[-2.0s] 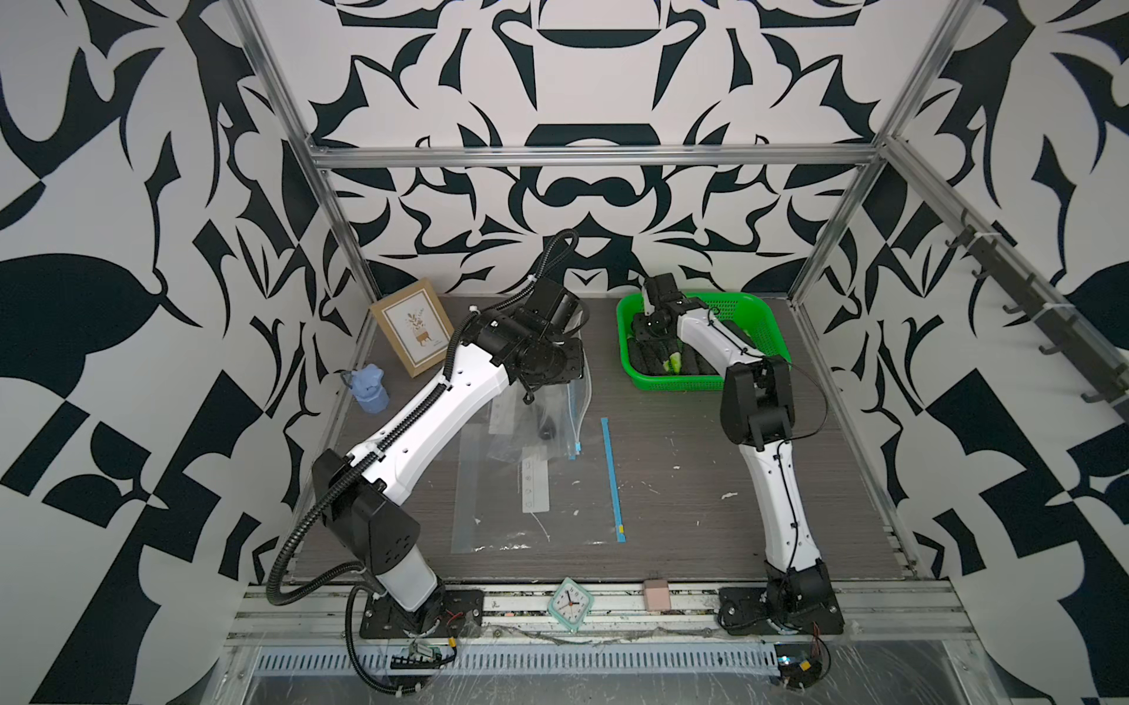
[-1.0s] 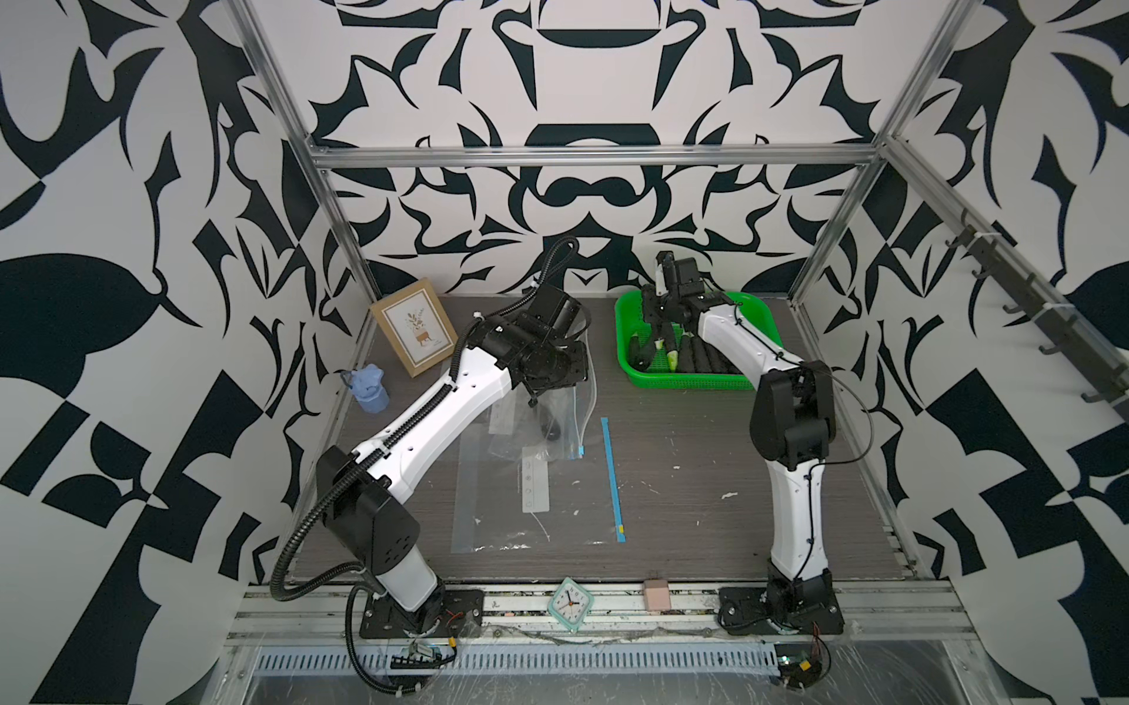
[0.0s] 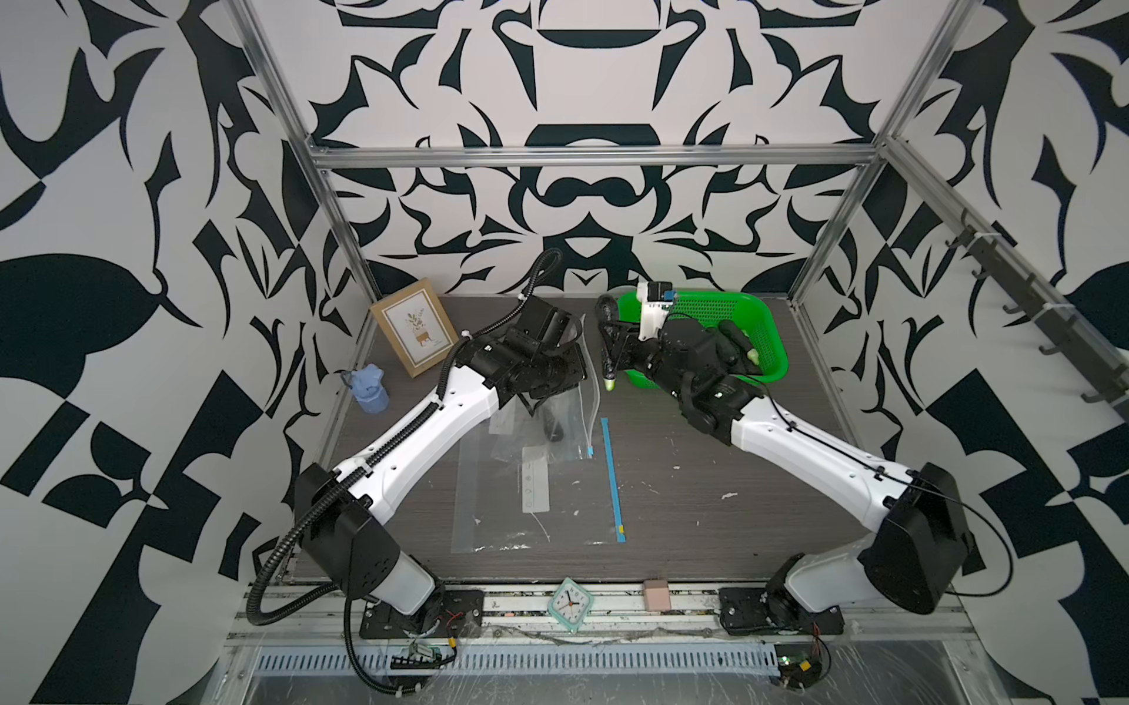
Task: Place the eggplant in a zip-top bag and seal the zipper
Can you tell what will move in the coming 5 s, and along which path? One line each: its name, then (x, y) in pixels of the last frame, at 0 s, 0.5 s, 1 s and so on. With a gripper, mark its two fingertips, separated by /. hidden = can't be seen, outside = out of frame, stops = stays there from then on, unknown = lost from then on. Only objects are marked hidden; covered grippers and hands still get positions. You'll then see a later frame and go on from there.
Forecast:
dark eggplant with green stem: (609, 340) (593, 345) (592, 364) (579, 381) (562, 408) (546, 397) (542, 414) stops
dark eggplant with green stem: (667, 344) (667, 344) (667, 344) (667, 344) (667, 344) (667, 344) (667, 344) (667, 344) (667, 344) (666, 340) (675, 321)
left gripper: (580, 370)/(584, 374) (577, 365)/(580, 368) (577, 361)/(580, 365) (573, 359)/(577, 363) (567, 356)/(570, 359) (550, 349)/(553, 353) (554, 361)/(557, 365) stops
right gripper: (605, 337)/(612, 345) (587, 344)/(595, 352) (587, 363)/(594, 372) (585, 359)/(593, 374) (597, 347)/(610, 373) (641, 319)/(653, 341) (648, 328)/(664, 340) (652, 332)/(670, 340) (656, 335)/(676, 340) (659, 337)/(673, 339) (668, 312)/(681, 317)

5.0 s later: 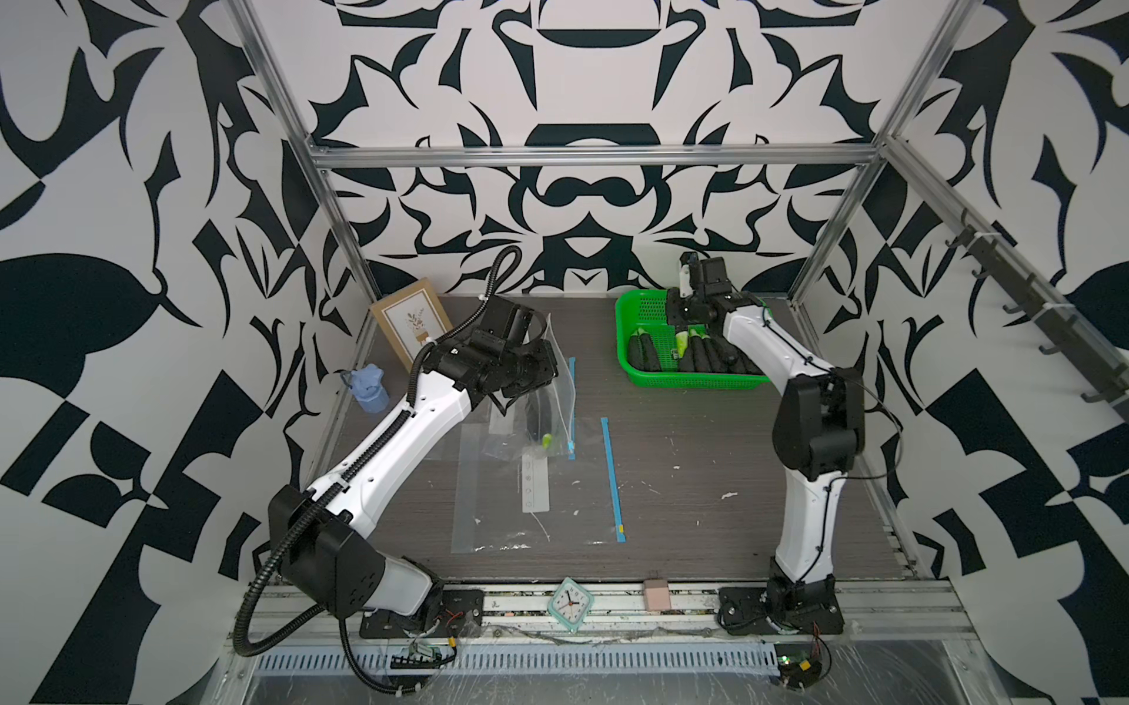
clear zip-top bag: (529, 397) (536, 395) (542, 394) (549, 393) (549, 393) (549, 393) (549, 393) (542, 388) (526, 374) (526, 397) (526, 398)
dark eggplant with green stem: (533, 418) (539, 416) (545, 414) (550, 412) (550, 414) (550, 414) (550, 414) (543, 407) (526, 395) (526, 416) (526, 416)
dark eggplant with green stem: (542, 411) (547, 407) (552, 404) (558, 400) (556, 403) (556, 404) (556, 404) (552, 398) (533, 384) (536, 407) (536, 407)
dark eggplant with green stem: (677, 321) (647, 323) (616, 325) (586, 328) (578, 344) (572, 361) (568, 377) (550, 395) (529, 381) (529, 400) (531, 400)
left gripper: (552, 365)/(556, 368) (556, 363)/(559, 367) (559, 361)/(563, 365) (563, 360)/(566, 363) (561, 360)/(565, 363) (561, 360)/(564, 363) (561, 360)/(564, 363) (554, 354)/(558, 358) (536, 330)/(540, 333) (549, 372)/(552, 375) (549, 373)/(552, 377)
right gripper: (670, 312)/(683, 317) (640, 314)/(651, 321) (609, 315)/(619, 324) (579, 317)/(587, 328) (570, 335)/(579, 345) (565, 342)/(575, 357) (563, 342)/(575, 365) (586, 326)/(596, 354) (644, 314)/(656, 331) (642, 331)/(658, 340) (639, 338)/(656, 345)

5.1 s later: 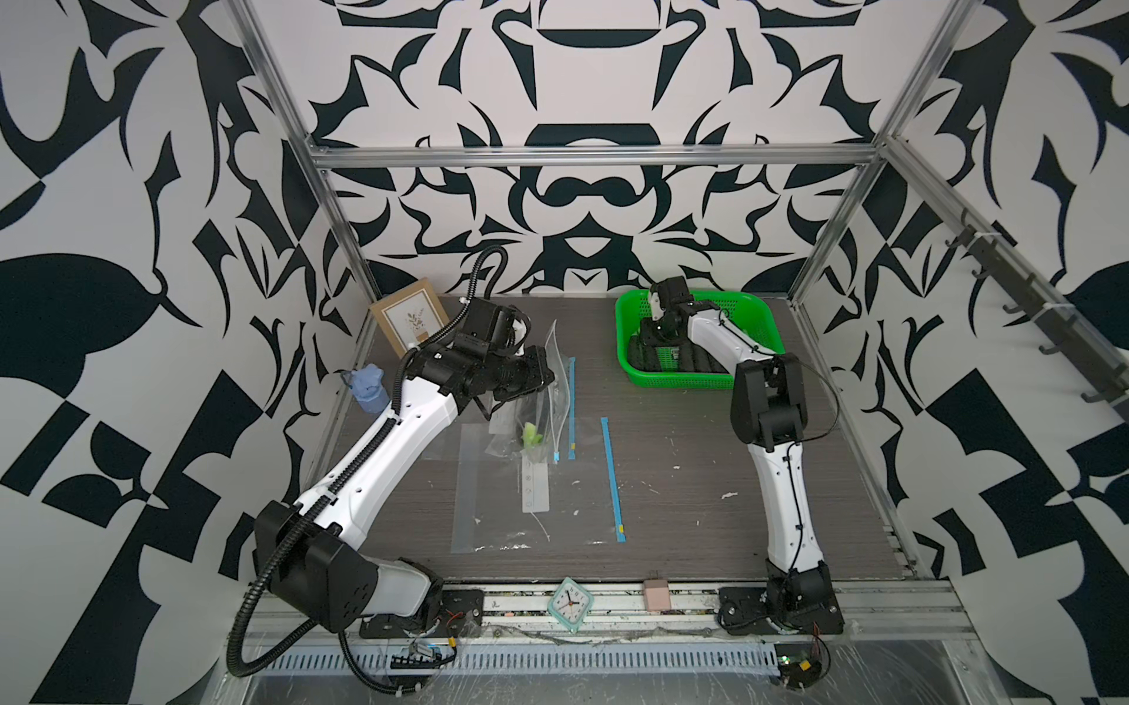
clear zip-top bag: (526, 398) (526, 393) (531, 391) (532, 390) (533, 390) (537, 389) (548, 387) (550, 389) (552, 390) stops
dark eggplant with green stem: (526, 416) (526, 414) (531, 412) (531, 411) (531, 411) (535, 411) (545, 411) (550, 413) stops
dark eggplant with green stem: (536, 407) (536, 405) (540, 404) (541, 402) (542, 402) (543, 402) (551, 404) stops
dark eggplant with green stem: (647, 349) (647, 349) (647, 349) (647, 348) (654, 344) (663, 329) (641, 324) (600, 322) (579, 326) (574, 348) (582, 352)
left gripper: (549, 374)/(552, 377) (550, 367)/(554, 371) (554, 361)/(558, 365) (555, 360)/(559, 364) stops
right gripper: (639, 338)/(656, 345) (639, 343)/(656, 347) (639, 344)/(654, 347) (640, 345)/(654, 347) (647, 341)/(661, 343) (656, 322)/(668, 326) (634, 316)/(644, 326) (593, 312)/(602, 325) (572, 317)/(580, 331) (567, 339)/(575, 353) (575, 345)/(582, 358)

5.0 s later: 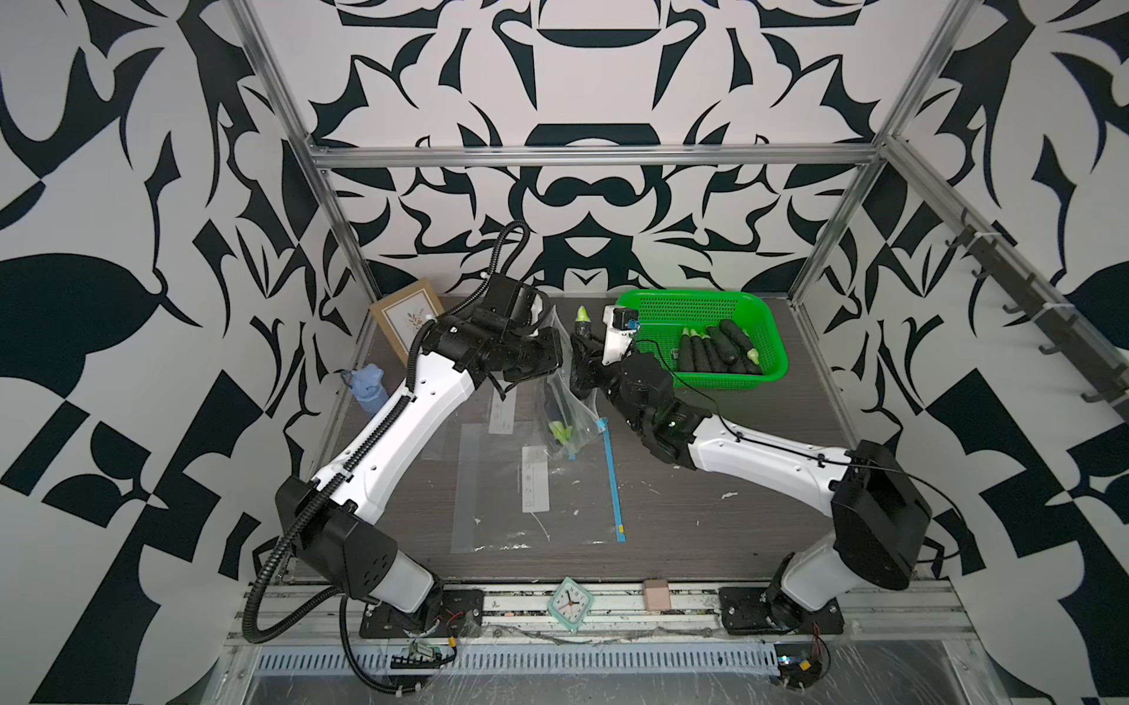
clear zip-top bag: (559, 388) (558, 386) (556, 382) (556, 381) (556, 381) (556, 381) (571, 379) (559, 361) (570, 354) stops
dark eggplant with green stem: (556, 414) (552, 412) (547, 409) (547, 407) (545, 407) (545, 407) (568, 407) (542, 391) (561, 384) stops
dark eggplant with green stem: (559, 405) (556, 404) (550, 400) (550, 398) (549, 398) (549, 398) (571, 400) (545, 388) (566, 382) stops
dark eggplant with green stem: (582, 352) (573, 360) (575, 360) (573, 358) (573, 358) (571, 361) (587, 391) (558, 365) (568, 374) stops
left gripper: (559, 352)/(563, 356) (558, 349)/(561, 352) (556, 345)/(559, 349) (554, 344)/(558, 347) (554, 344)/(558, 347) (554, 344)/(558, 347) (559, 337)/(563, 340) (552, 317)/(556, 321) stops
right gripper: (575, 345)/(582, 358) (566, 352)/(573, 365) (568, 351)/(580, 375) (595, 345)/(607, 374) (582, 360)/(596, 379) (586, 358)/(598, 379) (593, 347)/(607, 372) (633, 358)/(661, 342) (621, 390)/(644, 379) (598, 382)/(619, 374) (598, 367)/(623, 361)

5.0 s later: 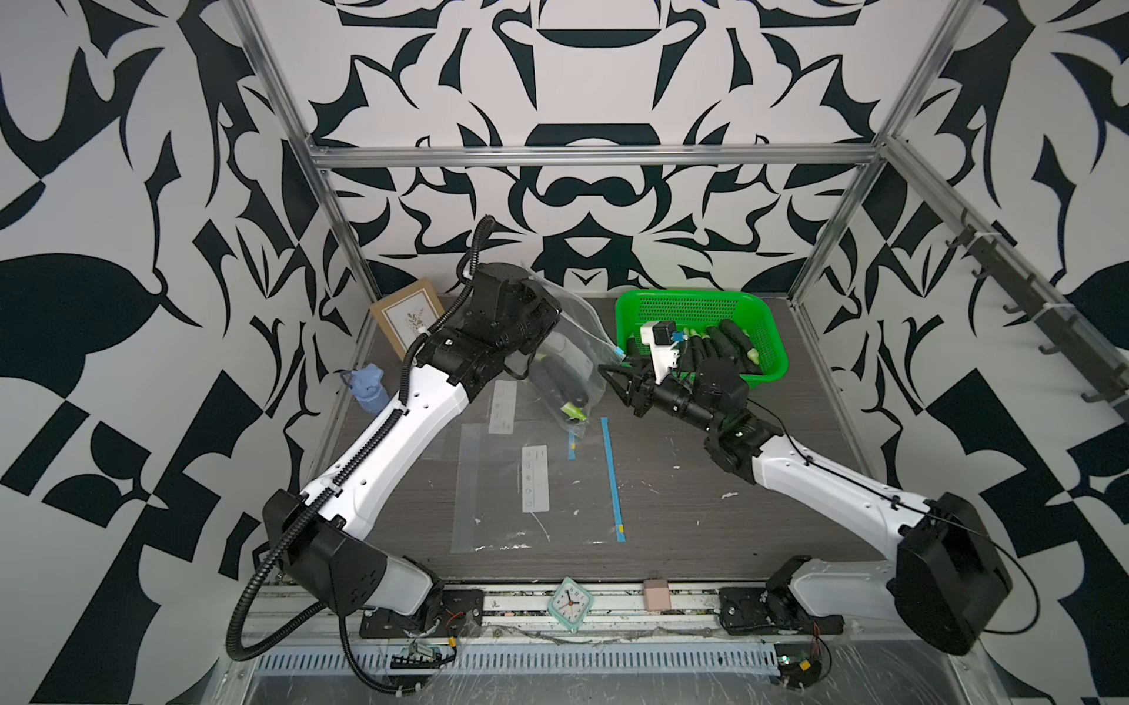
clear zip-top bag: (570, 356) (571, 356) (570, 356) (591, 374) (611, 386) (606, 395) (594, 404) (576, 408) (568, 408) (563, 407) (558, 405)
dark eggplant with green stem: (559, 388) (561, 388) (559, 390) (595, 416) (622, 434) (619, 438) (610, 450) (594, 450) (587, 446) (582, 443) (577, 439)
dark eggplant with green stem: (564, 386) (566, 384) (563, 388) (600, 414) (627, 431) (624, 434) (615, 443) (600, 446) (595, 443) stops
dark eggplant with green stem: (554, 382) (556, 381) (554, 384) (589, 409) (617, 425) (612, 429) (603, 440) (587, 441) (583, 438) stops
dark eggplant with green stem: (564, 375) (564, 375) (563, 377) (598, 402) (622, 416) (617, 420) (606, 434) (590, 434) (582, 432) (577, 429) (571, 427)
left gripper: (558, 310)/(561, 314) (558, 310)/(561, 314) (558, 305)/(561, 315) (580, 287)/(575, 312) (585, 290)/(595, 320) (594, 304)/(601, 345) (606, 315)/(607, 360) (610, 331)/(607, 358) (609, 339)/(606, 357) (608, 344)/(606, 356) (607, 349)/(605, 354)
right gripper: (598, 367)/(623, 361) (603, 360)/(616, 360) (609, 356)/(614, 356) (616, 349)/(621, 347) (631, 349)/(635, 346) (626, 353)/(630, 349) (609, 360)/(612, 356) (601, 366)/(604, 362) stops

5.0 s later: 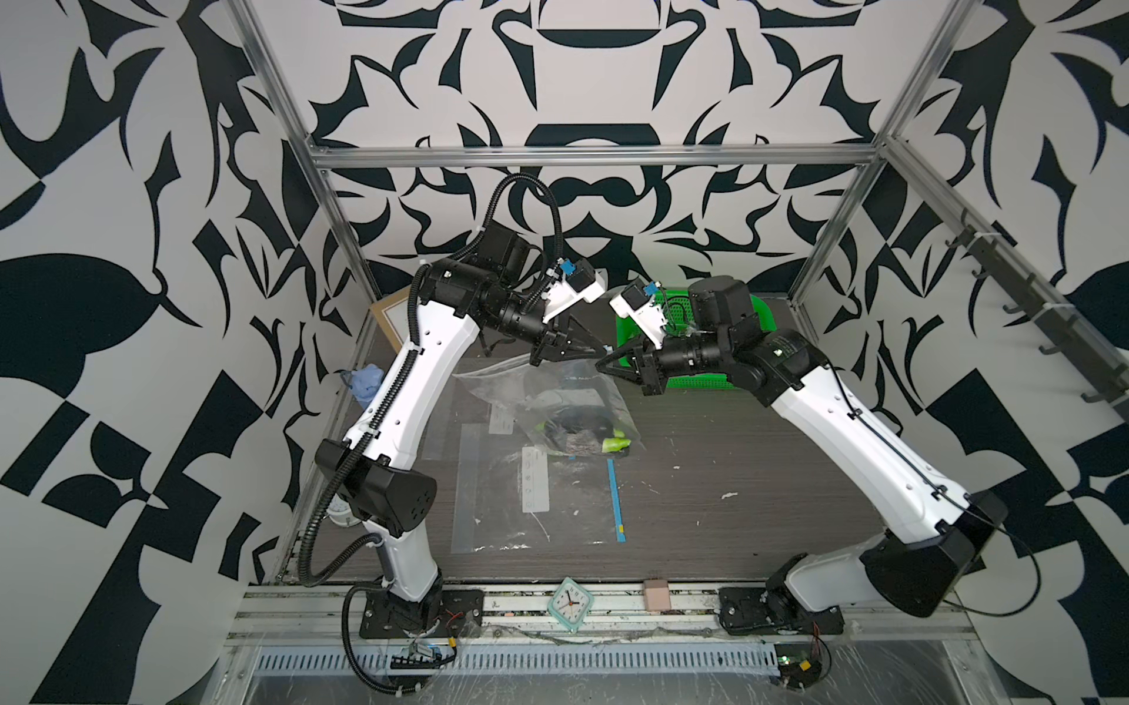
clear zip-top bag: (558, 405) (559, 408) (575, 408) (613, 399) (655, 398) (684, 420) (702, 430) (722, 437) stops
dark eggplant with green stem: (577, 439) (578, 443) (592, 444) (621, 439) (652, 442) (663, 464) (673, 471) (683, 476) (686, 476) stops
dark eggplant with green stem: (591, 437) (592, 441) (609, 443) (640, 436) (672, 440) (684, 465) (692, 472) (698, 474) (701, 472) stops
dark eggplant with green stem: (580, 432) (582, 436) (598, 438) (629, 433) (661, 435) (673, 458) (683, 465) (690, 467) (694, 466) stops
dark eggplant with green stem: (571, 427) (571, 430) (587, 433) (616, 427) (644, 431) (659, 452) (670, 455) (681, 454) (686, 450) (693, 446) (697, 444)
left gripper: (607, 349)/(605, 354) (609, 350)/(608, 356) (611, 350)/(610, 355) (609, 347)/(607, 353) (605, 347)/(604, 352) (628, 357)/(625, 362) (685, 364)/(682, 369) (736, 370)/(728, 386) (710, 349)/(684, 378) (662, 348)/(636, 375) (639, 378)/(622, 400)
right gripper: (596, 365)/(600, 361) (598, 364)/(601, 360) (614, 358)/(617, 354) (663, 348)/(666, 344) (726, 349)/(730, 345) (758, 385)/(762, 382) (785, 422)/(789, 416) (783, 418)/(789, 421) (751, 414)/(760, 426) (758, 422)/(764, 437) (743, 424)/(750, 440)

